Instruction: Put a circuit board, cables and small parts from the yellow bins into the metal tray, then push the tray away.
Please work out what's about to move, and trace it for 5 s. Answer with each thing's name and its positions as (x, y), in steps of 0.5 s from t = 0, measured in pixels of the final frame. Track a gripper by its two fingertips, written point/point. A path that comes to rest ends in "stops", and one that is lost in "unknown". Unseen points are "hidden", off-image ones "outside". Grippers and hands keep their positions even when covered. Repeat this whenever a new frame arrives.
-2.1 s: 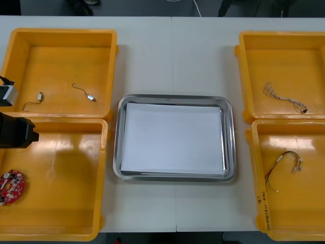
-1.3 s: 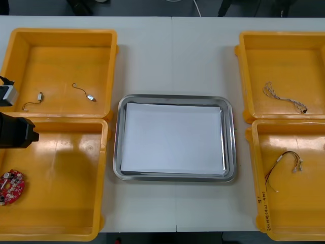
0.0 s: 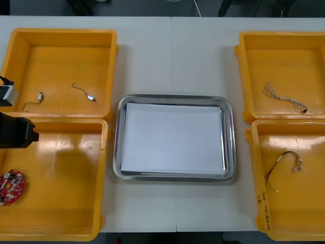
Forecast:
robot's left gripper: (39, 137)/(22, 137) (39, 137)/(22, 137) (39, 137)/(22, 137) (39, 137)/(22, 137) (41, 142)/(23, 142) (42, 143)/(25, 141) (35, 152)/(20, 146) (25, 149)/(14, 137) (24, 152)/(15, 139) (22, 156)/(18, 139) (17, 161)/(15, 144)
robot's right gripper: (323, 130)/outside (323, 130)/outside (323, 130)/outside (323, 130)/outside (323, 131)/outside (312, 142)/outside (298, 151)/(314, 153) (293, 156)/(310, 157) (289, 157)/(305, 156) (287, 162)/(303, 160) (283, 165)/(299, 164)

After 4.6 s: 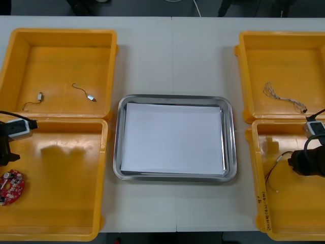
round red circuit board: (9, 187) (9, 187) (9, 187) (9, 187) (9, 187) (9, 187) (10, 187) (12, 186) (17, 184) (24, 182) (37, 179)
red, black and yellow cable: (284, 168) (284, 168) (283, 168) (282, 169) (285, 170) (290, 172) (293, 174) (296, 177) (297, 178) (297, 178) (295, 176)
robot's left gripper: (20, 157)/(17, 140) (16, 163)/(14, 146) (13, 171)/(15, 153) (8, 175)/(11, 157) (7, 180)/(10, 162) (4, 183)/(8, 165) (8, 184)/(11, 166) (10, 183)/(14, 166) (13, 178)/(14, 172) (20, 175)/(21, 169) (38, 172)/(39, 166)
robot's right gripper: (286, 163)/(302, 162) (284, 165)/(299, 165) (291, 165)/(292, 165) (293, 166)/(293, 166) (302, 169)/(302, 169) (313, 166)/(313, 166) (322, 182)/(322, 182) (322, 193)/(323, 193) (318, 195)/(318, 195) (316, 197)/(318, 197) (310, 195)/outside

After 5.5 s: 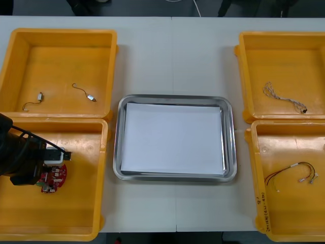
robot's left gripper: (50, 170)/(51, 164) (49, 176)/(52, 159) (42, 172)/(46, 155) (30, 160)/(33, 142) (33, 165)/(37, 146) (32, 178)/(35, 159) (33, 185)/(35, 167) (38, 186)/(41, 167) (42, 189)/(44, 171) (42, 190)/(44, 173) (44, 181)/(44, 181)
robot's right gripper: (324, 188)/outside (324, 162)/outside (319, 149)/outside (311, 140)/outside (303, 141)/(317, 155) (295, 141)/(307, 154) (290, 148)/(301, 161) (284, 155)/(296, 168) (283, 158)/(294, 172) (282, 159)/(293, 173) (280, 160)/(291, 173)

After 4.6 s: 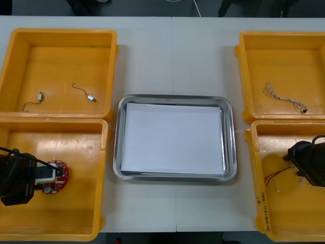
red, black and yellow cable: (292, 173) (292, 173) (296, 171) (299, 170) (307, 169) (321, 168) (324, 165) (324, 162) (309, 153) (294, 144) (281, 144)
robot's left gripper: (43, 186)/(44, 176) (44, 181)/(44, 181) (43, 183)/(43, 183) (38, 178)/(38, 178) (33, 177)/(33, 177) (33, 187)/(36, 168) (36, 190)/(38, 171) (41, 191)/(42, 173) (43, 197)/(44, 179) (45, 197)/(46, 183) (46, 192)/(46, 190)
robot's right gripper: (281, 159)/(292, 172) (280, 161)/(290, 173) (285, 168)/(286, 169) (288, 169)/(289, 169) (306, 162)/(306, 162) outside outside outside (306, 138)/(307, 138) (288, 138)/(288, 138) (270, 142)/(271, 141)

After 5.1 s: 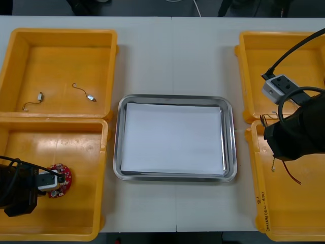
round red circuit board: (56, 180) (48, 177) (51, 170) (61, 162) (87, 153) (115, 153) (134, 154) (139, 156) stops
red, black and yellow cable: (278, 145) (275, 144) (275, 143) (274, 140) stops
robot's left gripper: (46, 192)/(46, 190) (34, 188)/(34, 186) (35, 182)/(35, 180) (46, 174)/(46, 172) (79, 170)/(78, 168) (117, 173)/(116, 171) (125, 173)/(124, 171) (135, 173)/(134, 172) (135, 173)/(134, 172) (136, 172)/(135, 171) (142, 178)/(132, 164)
robot's right gripper: (268, 143)/(269, 143) (266, 142)/(266, 142) (265, 141)/(266, 141) (264, 138)/(264, 138) stops

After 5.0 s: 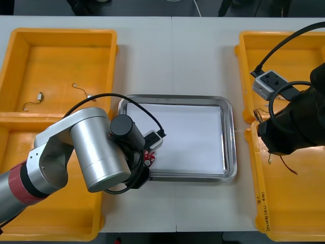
red, black and yellow cable: (273, 138) (263, 138) (247, 141) (227, 145) (212, 152) (204, 154) (203, 156) (202, 156) stops
robot's left gripper: (142, 178)/(132, 164) (144, 178)/(133, 165) (134, 166)/(122, 154) (124, 153)/(111, 140) (103, 133)/(89, 123) (76, 111)/(60, 105) (54, 92)/(37, 91) (42, 91)/(23, 90) (39, 93)/(21, 94) (40, 87)/(23, 87) (45, 88)/(29, 88)
robot's right gripper: (264, 137)/(264, 136) (260, 137)/(260, 137) (236, 145)/(236, 145) (221, 148)/(221, 147) (206, 152)/(206, 152) (198, 156)/(198, 156) (195, 158)/(195, 157) (193, 160)/(193, 159) (189, 165)/(191, 148) (193, 166)/(195, 149) (202, 156)/(205, 139)

